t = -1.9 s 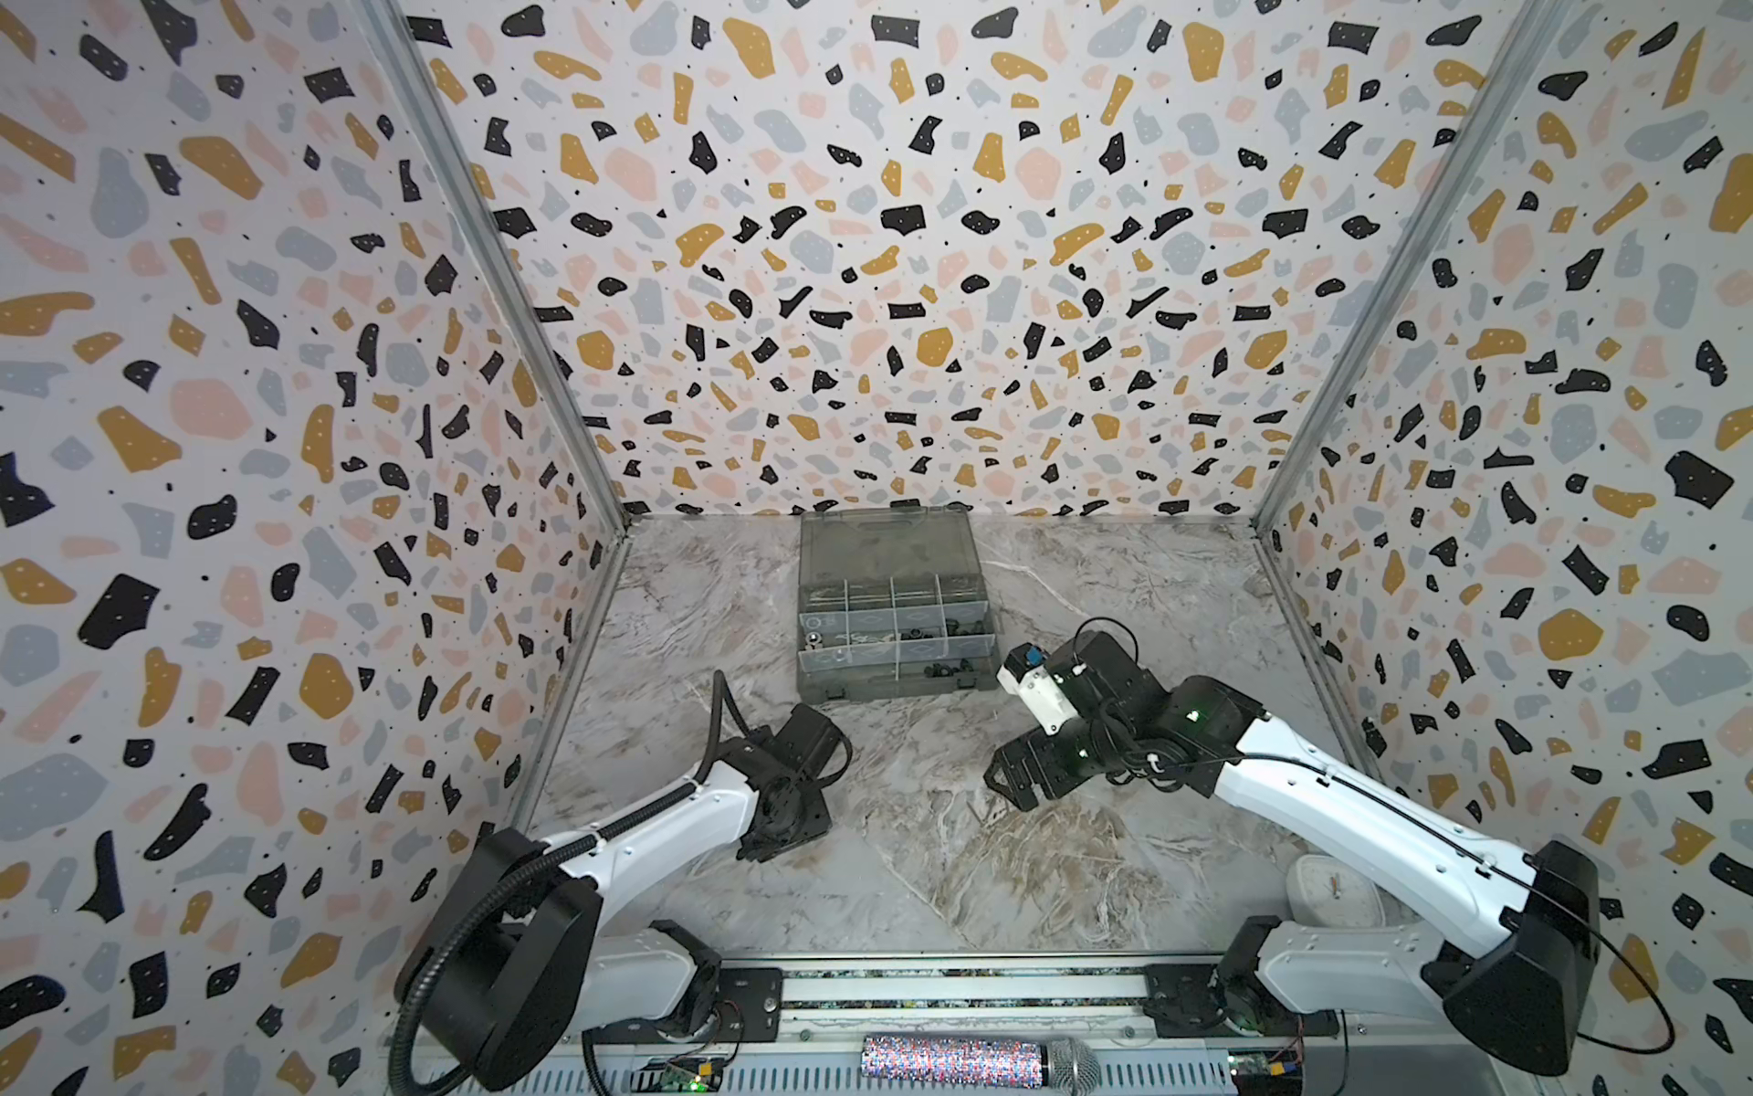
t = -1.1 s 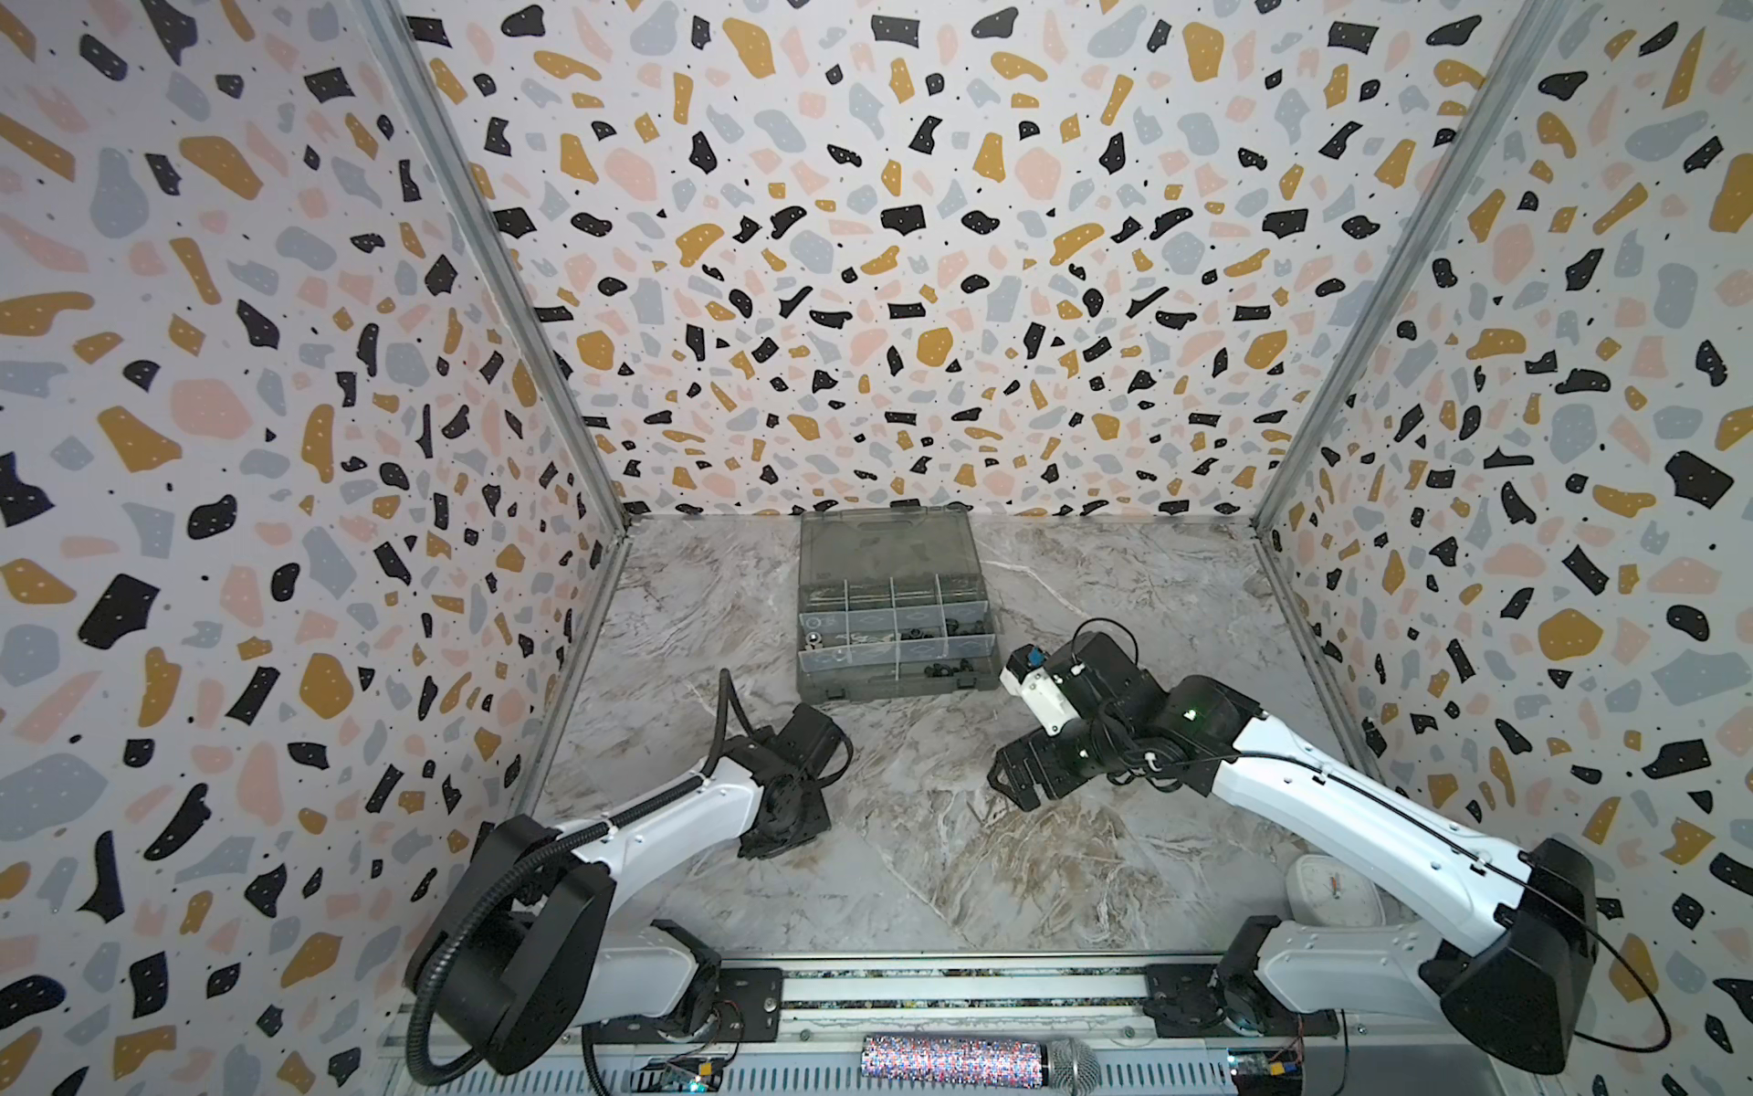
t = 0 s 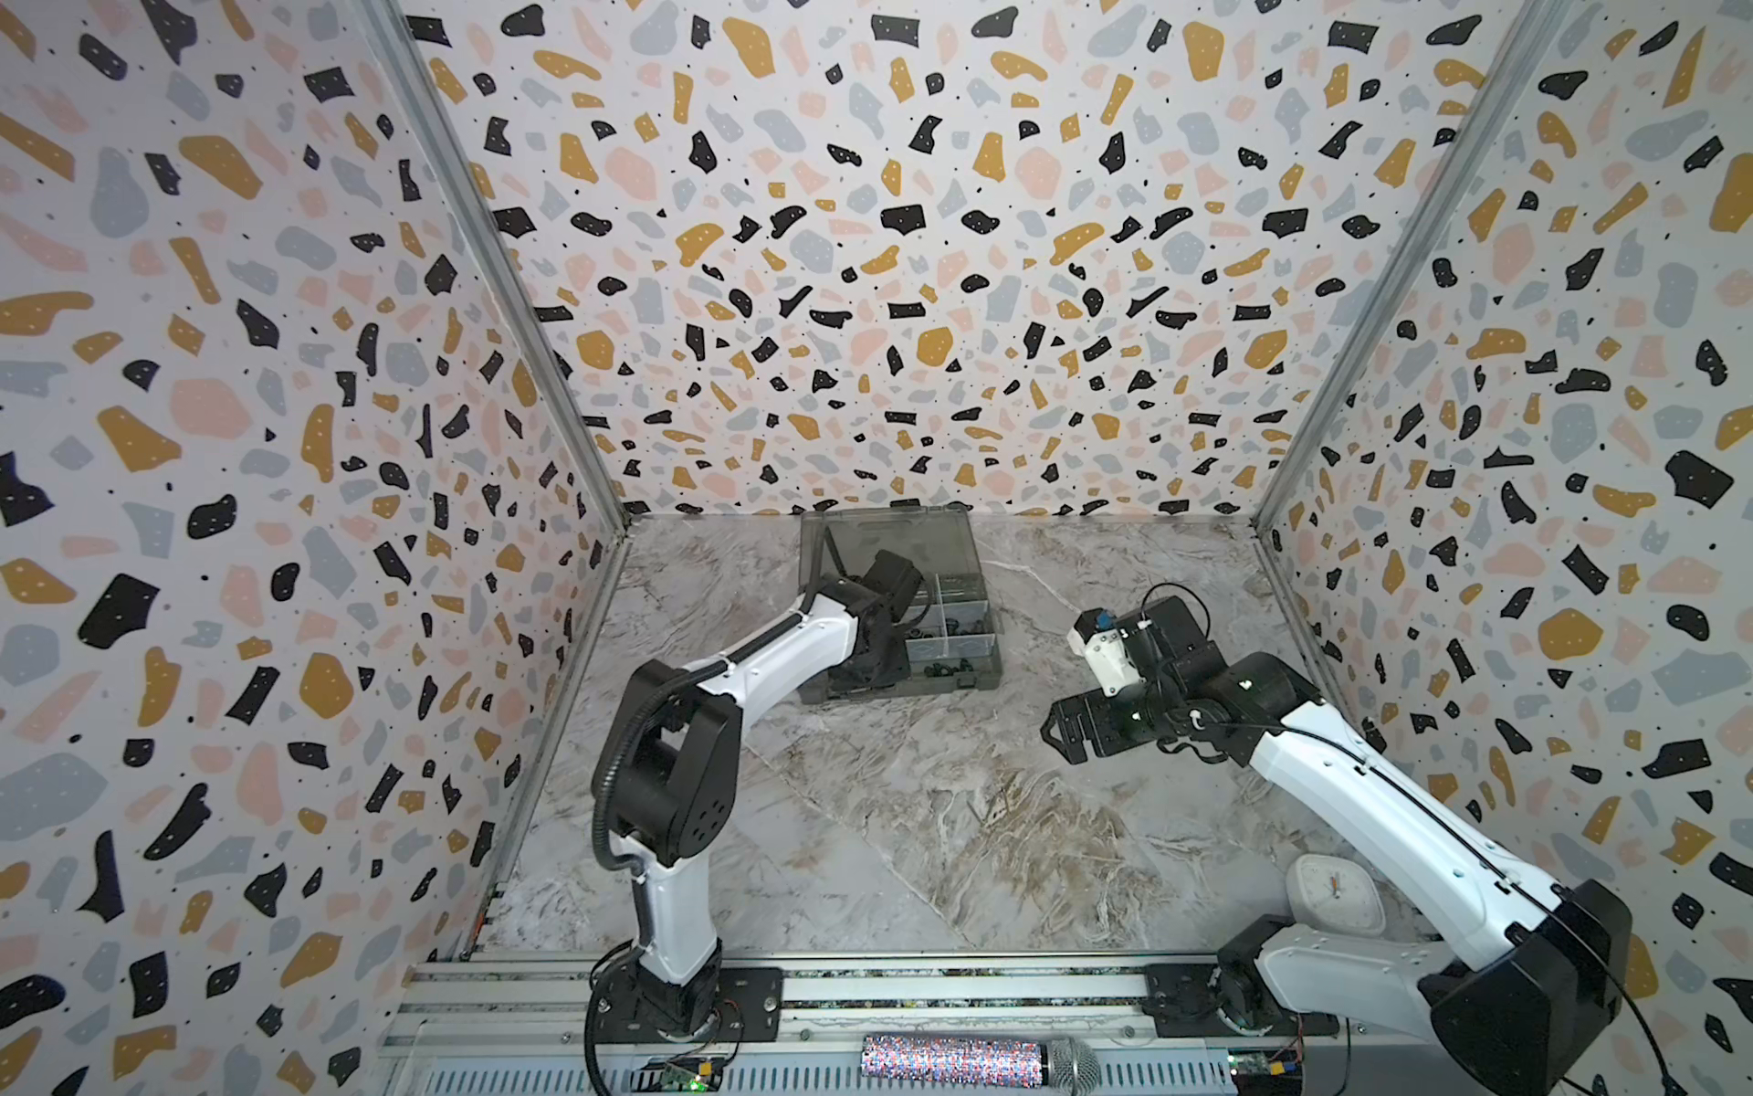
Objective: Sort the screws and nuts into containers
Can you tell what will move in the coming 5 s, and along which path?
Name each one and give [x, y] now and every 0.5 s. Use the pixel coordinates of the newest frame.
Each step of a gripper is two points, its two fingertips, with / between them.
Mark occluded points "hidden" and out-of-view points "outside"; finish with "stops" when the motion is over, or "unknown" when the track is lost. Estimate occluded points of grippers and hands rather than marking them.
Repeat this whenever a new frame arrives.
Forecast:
robot's left gripper: [872, 686]/[881, 684] [919, 645]/[927, 644] [915, 658]/[941, 654] [826, 580]/[895, 569] [581, 659]/[659, 619] [561, 742]/[638, 693] [611, 737]/[684, 705] [619, 695]/[693, 665] [735, 649]/[806, 645] [832, 677]/[900, 693] [836, 696]/[903, 715]
robot's right gripper: [1046, 733]/[1106, 713] [1064, 728]/[1127, 713] [1069, 721]/[1134, 707] [1057, 703]/[1121, 689] [1038, 678]/[1096, 665] [1050, 694]/[1106, 688] [1080, 696]/[1139, 694] [1090, 685]/[1130, 683] [1048, 726]/[1070, 719] [1023, 757]/[1048, 746] [1007, 769]/[1023, 759]

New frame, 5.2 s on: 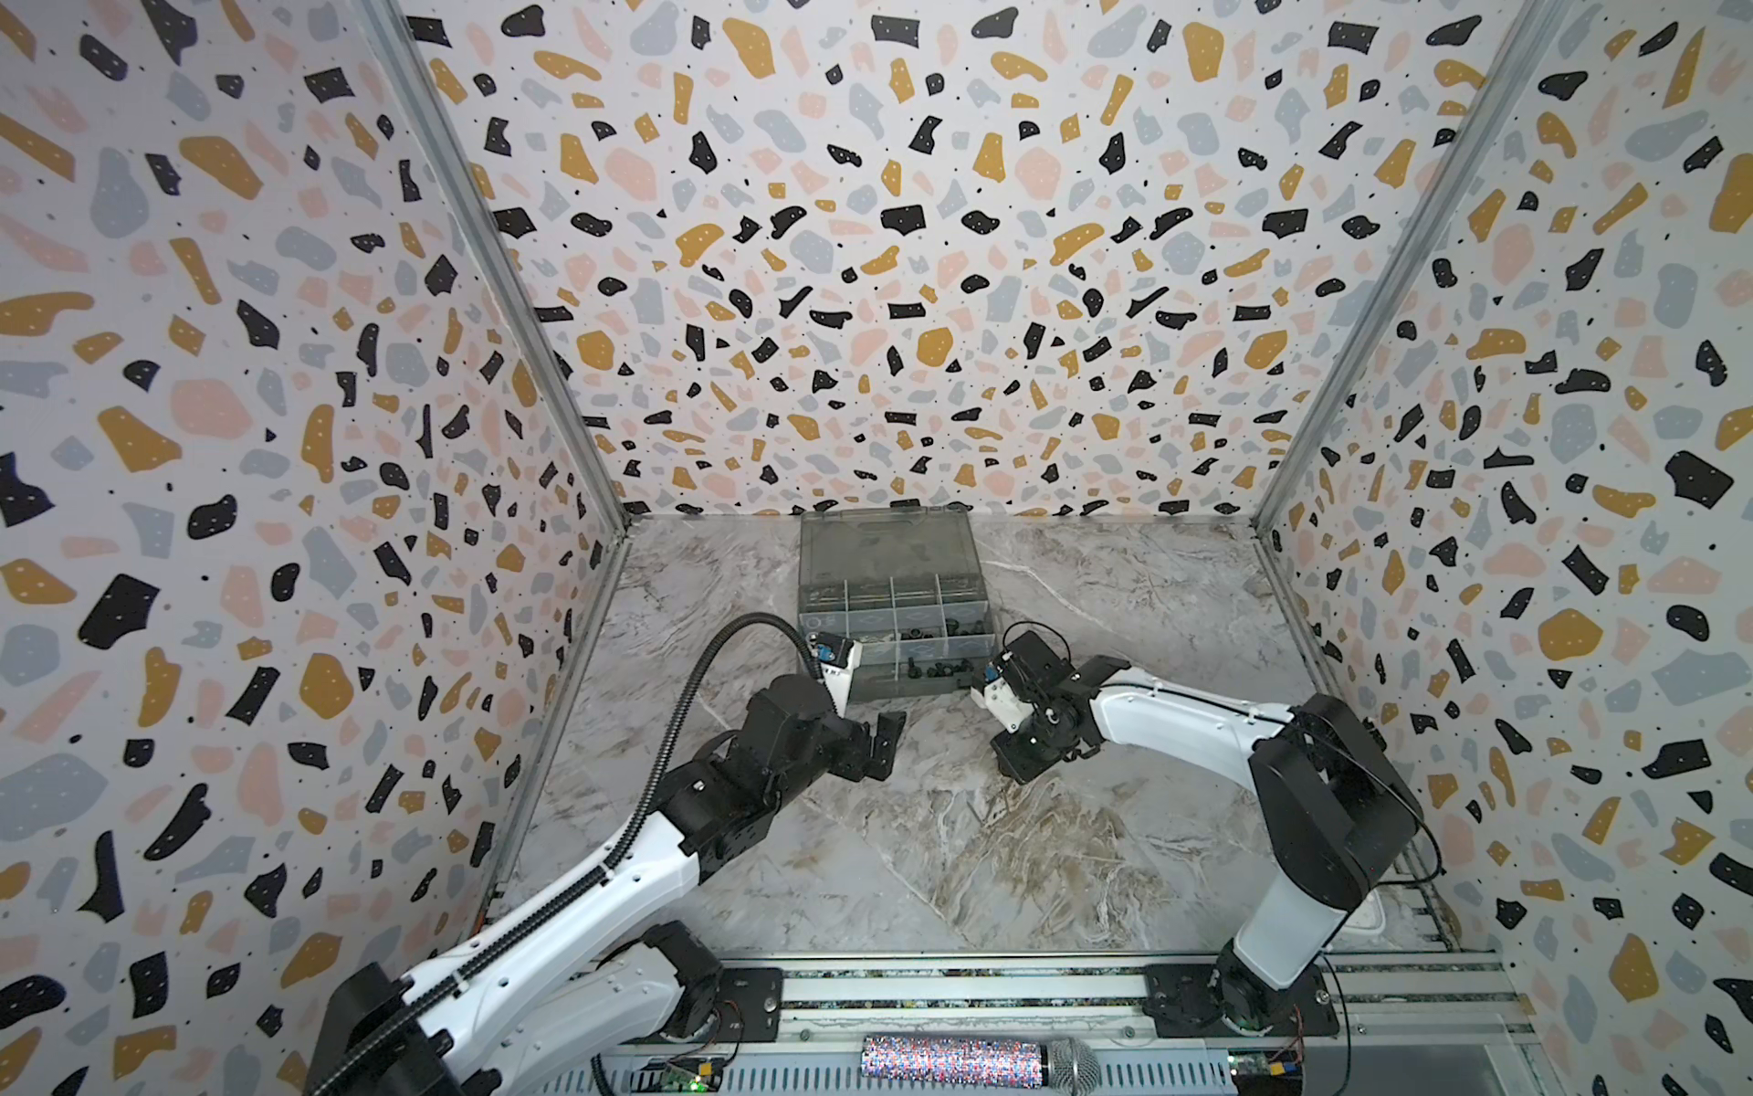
robot's left gripper: [833, 695]/[901, 715] [828, 697]/[896, 718] [816, 701]/[886, 720] [814, 702]/[884, 722] [812, 707]/[881, 728] [807, 713]/[876, 736] [757, 649]/[833, 665] [739, 627]/[815, 635] [759, 613]/[830, 618] stops
robot's right gripper: [1006, 768]/[1019, 759] [1008, 777]/[1020, 768] [1001, 775]/[1013, 765] [996, 767]/[1010, 756] [999, 770]/[1008, 762] [999, 768]/[1000, 767] [997, 768]/[998, 767] [996, 766]/[997, 765] [990, 736]/[990, 736] [1000, 732]/[1001, 732] [1013, 734]/[1014, 733]

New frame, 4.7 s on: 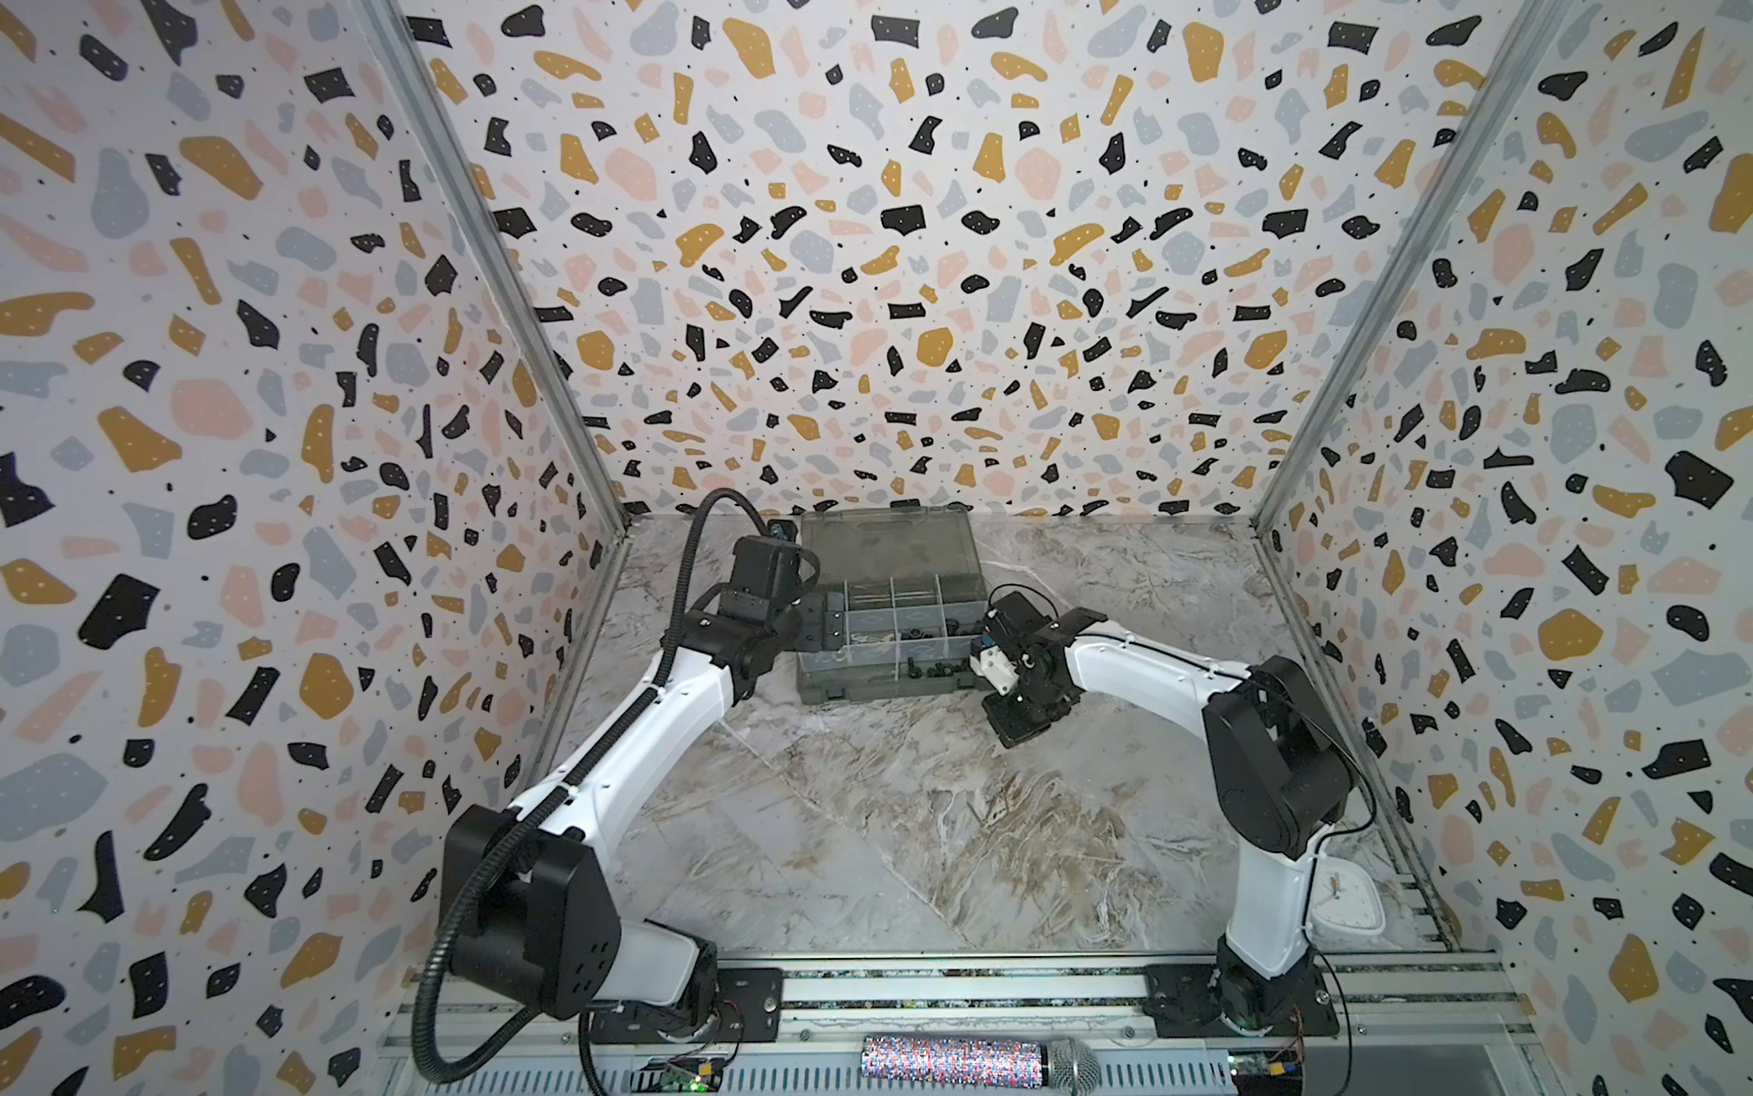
grey compartment box with open lid: [896, 603] [896, 603] [896, 603] [896, 603] [896, 603] [896, 603] [889, 609] [870, 626] [863, 637] stops
robot's left gripper: [760, 608]/[831, 610] [754, 617]/[825, 617] [727, 641]/[798, 636] [730, 653]/[794, 647] [750, 676]/[801, 671] [762, 673]/[807, 669] [782, 687]/[808, 685] [796, 726]/[820, 726] [773, 741]/[822, 739] [705, 688]/[771, 674] [671, 692]/[739, 672]
robot's right gripper: [1008, 735]/[1009, 735] [1013, 732]/[1014, 731] [989, 703]/[990, 703] [987, 707]/[987, 707] [987, 710]/[987, 710] [997, 707]/[998, 707] [1000, 707]/[1000, 706] [991, 704]/[992, 703] [942, 690]/[942, 689] [892, 691]/[892, 691] [880, 714]/[881, 714]

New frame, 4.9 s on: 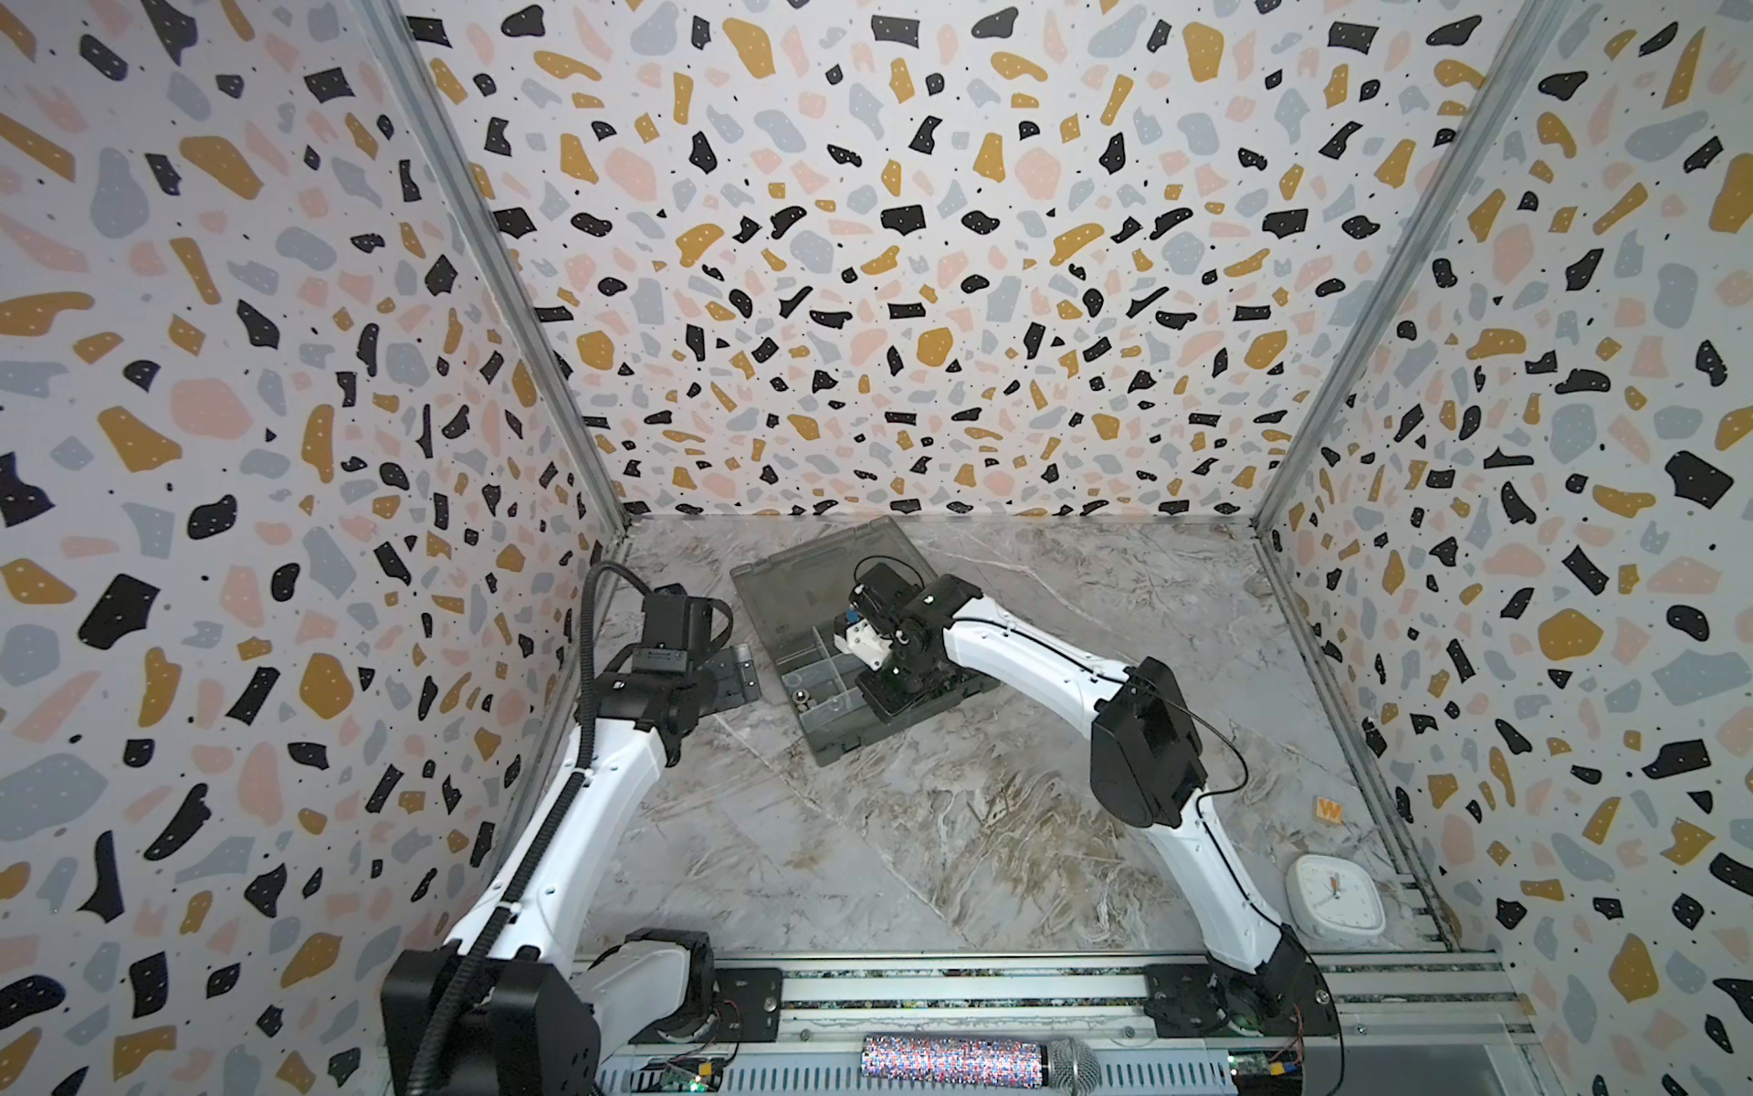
robot's left gripper: [672, 691]/[740, 671] [668, 693]/[736, 673] [668, 694]/[735, 674] [673, 692]/[739, 672] [675, 691]/[741, 670] [676, 689]/[743, 670] [714, 674]/[777, 656] [864, 688]/[925, 698] [872, 700]/[934, 714] [829, 726]/[894, 742] [816, 728]/[883, 744]
robot's right gripper: [880, 711]/[881, 711] [880, 715]/[880, 715] [881, 712]/[881, 712] [884, 693]/[885, 693] [881, 699]/[886, 696] [880, 696]/[892, 690] [951, 724]/[961, 717] [1019, 806]/[1028, 802] [1009, 803]/[1019, 798] [997, 801]/[1007, 797] [998, 795]/[999, 795]

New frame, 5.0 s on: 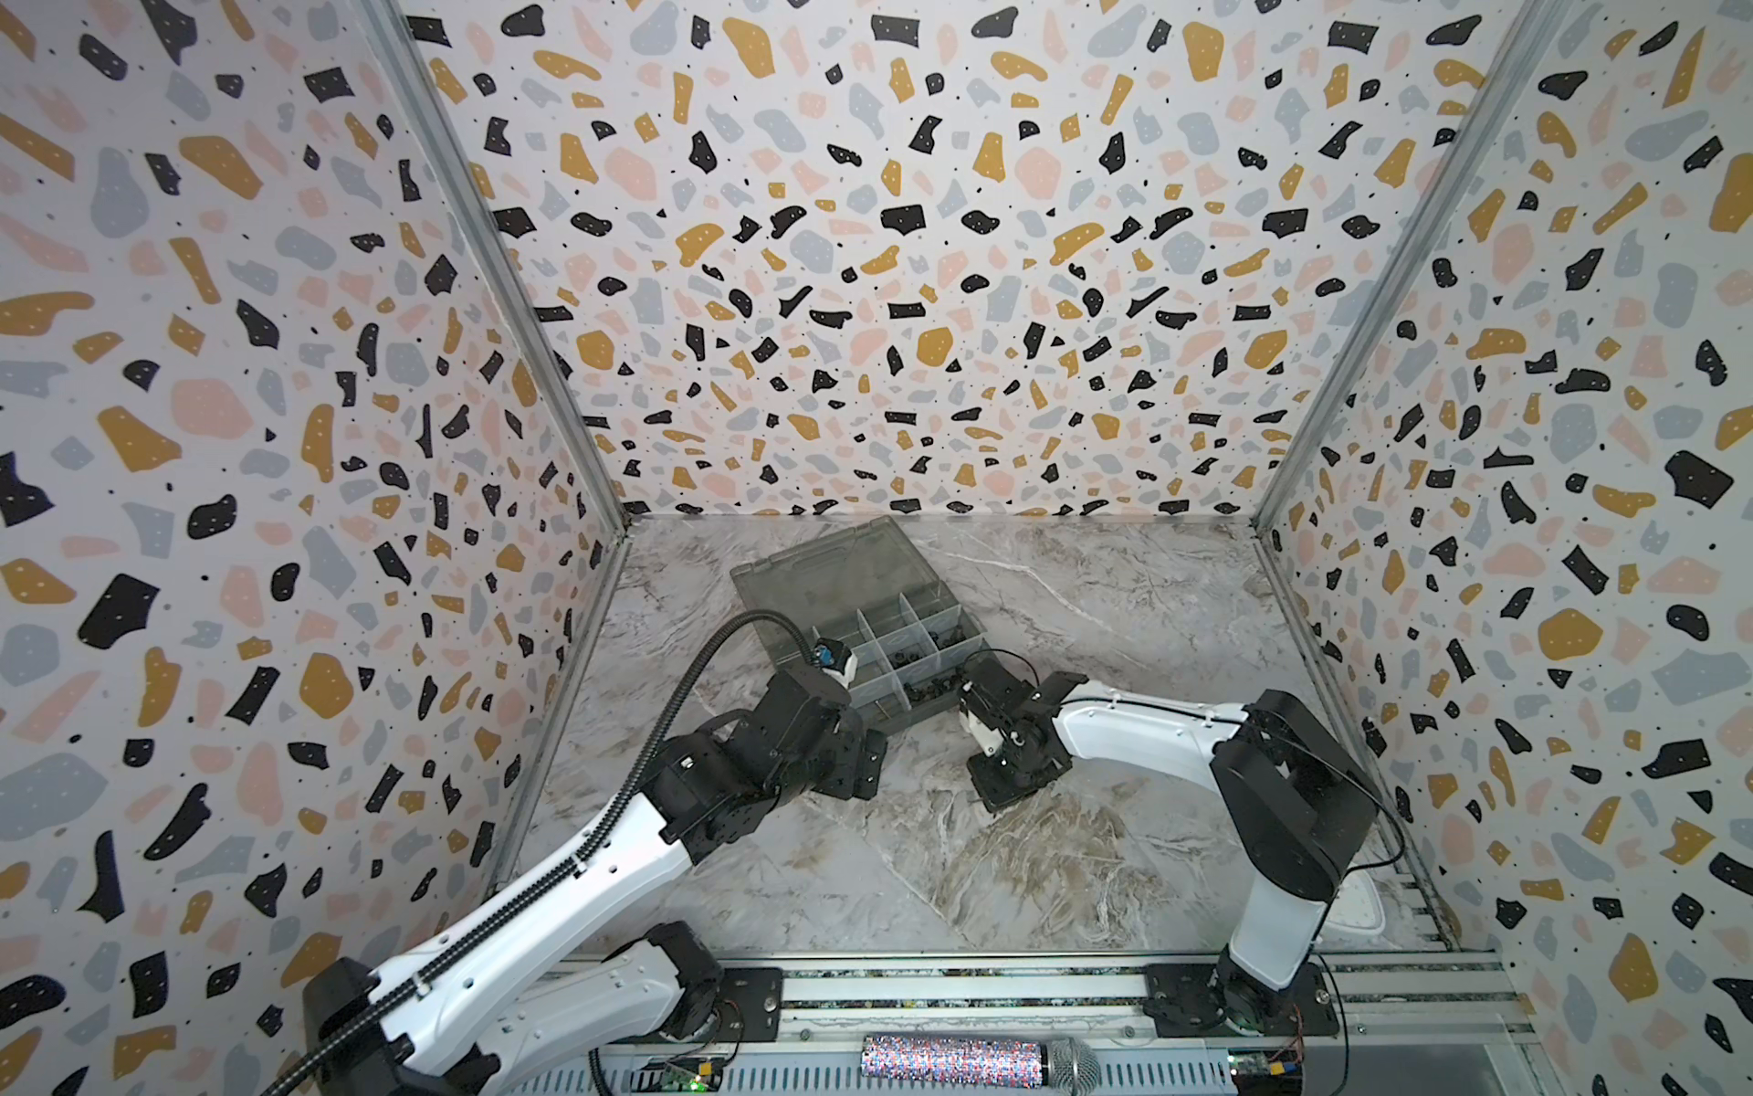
robot's left gripper: [817, 728]/[883, 744] [795, 714]/[863, 724] [746, 709]/[816, 706] [724, 708]/[796, 703] [728, 707]/[801, 701] [803, 673]/[874, 675] [819, 667]/[891, 675] [804, 668]/[877, 679] [778, 673]/[852, 680] [767, 670]/[841, 674] [740, 685]/[816, 686]
robot's right gripper: [998, 795]/[999, 795] [983, 749]/[983, 749] [905, 707]/[905, 706] [867, 708]/[879, 699] [915, 718]/[930, 709] [1035, 779]/[1054, 775] [1027, 773]/[1047, 771] [1017, 759]/[1027, 758] [1008, 757]/[1008, 757] [968, 701]/[968, 701] [889, 685]/[890, 685]

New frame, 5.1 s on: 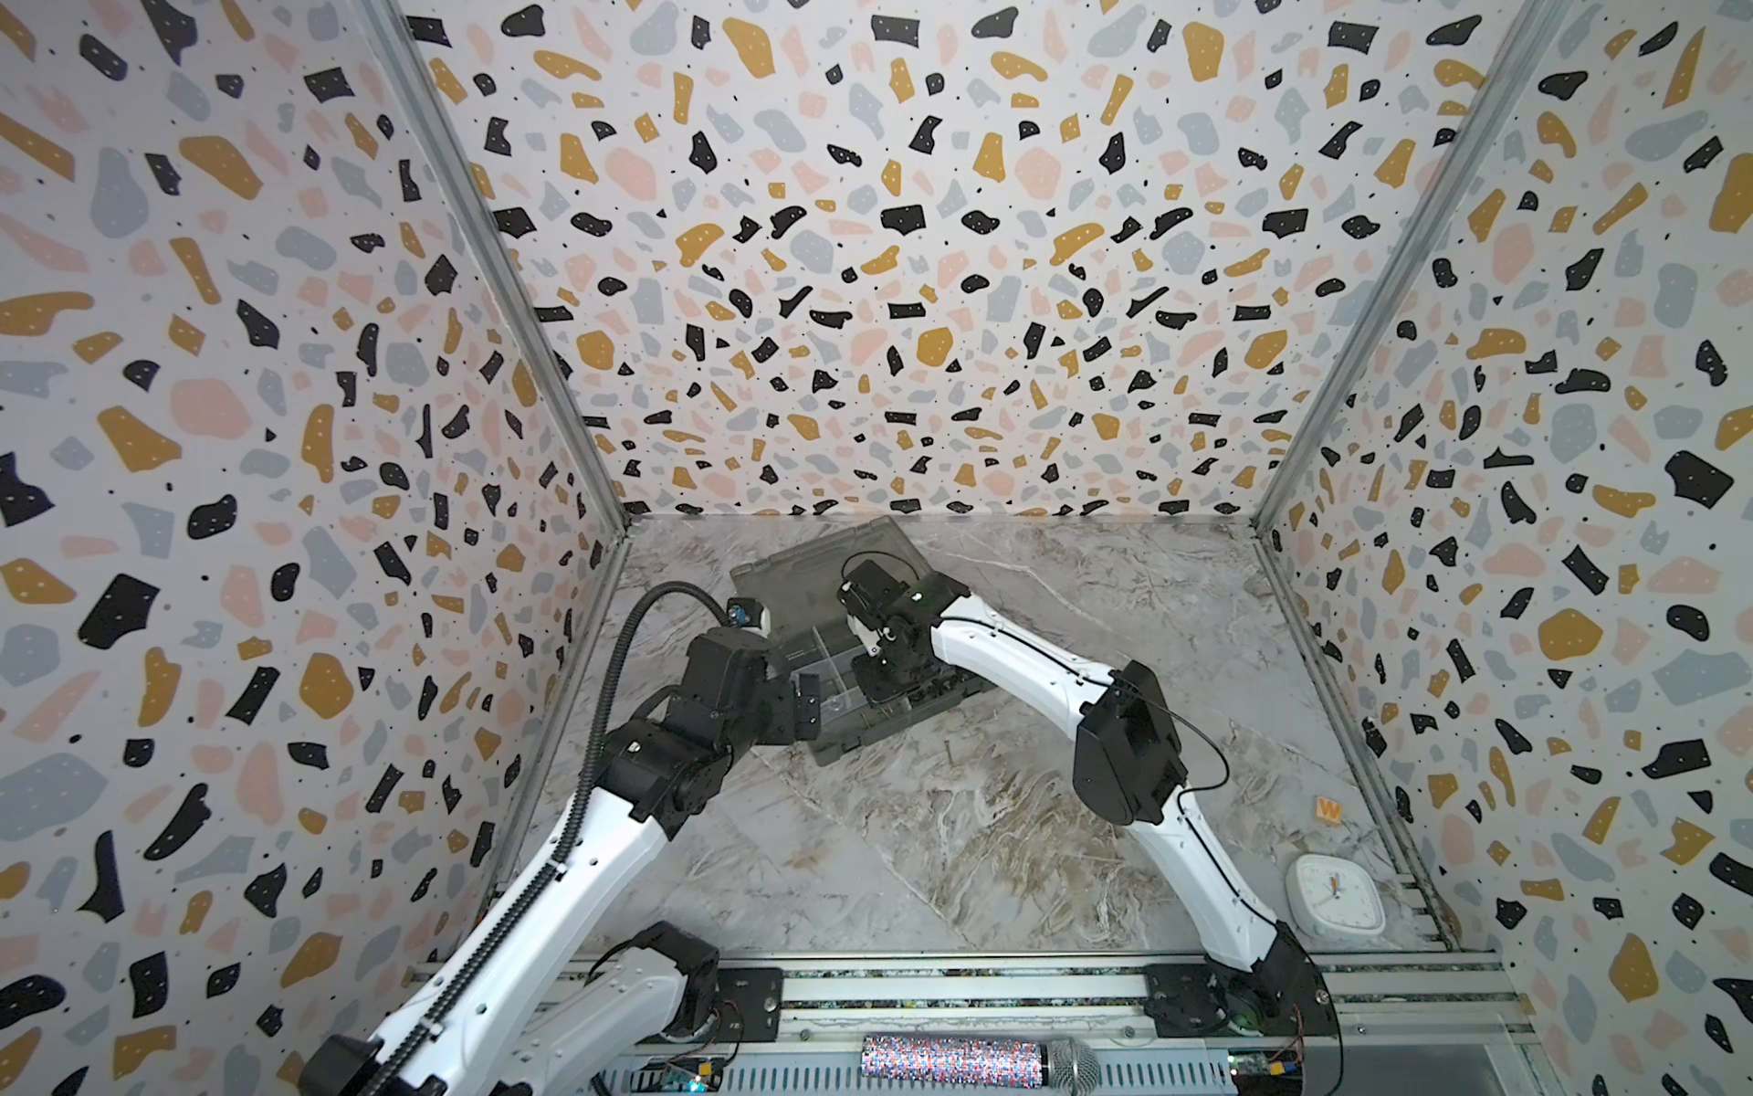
robot's left gripper: [734, 687]/[811, 686] [731, 689]/[808, 687] [787, 665]/[857, 671] [815, 667]/[885, 678] [807, 707]/[875, 721] [799, 723]/[868, 736] [797, 729]/[866, 740] [791, 731]/[860, 740] [784, 732]/[854, 739] [773, 729]/[845, 735] [761, 725]/[836, 729]
robot's right gripper: [887, 692]/[887, 692] [885, 686]/[902, 677] [961, 727]/[975, 721] [954, 748]/[968, 742] [949, 748]/[962, 743] [947, 749]/[961, 742] [928, 765]/[946, 754] [934, 771]/[944, 763] [940, 766]/[940, 766] [920, 723]/[920, 723] [880, 693]/[881, 693]

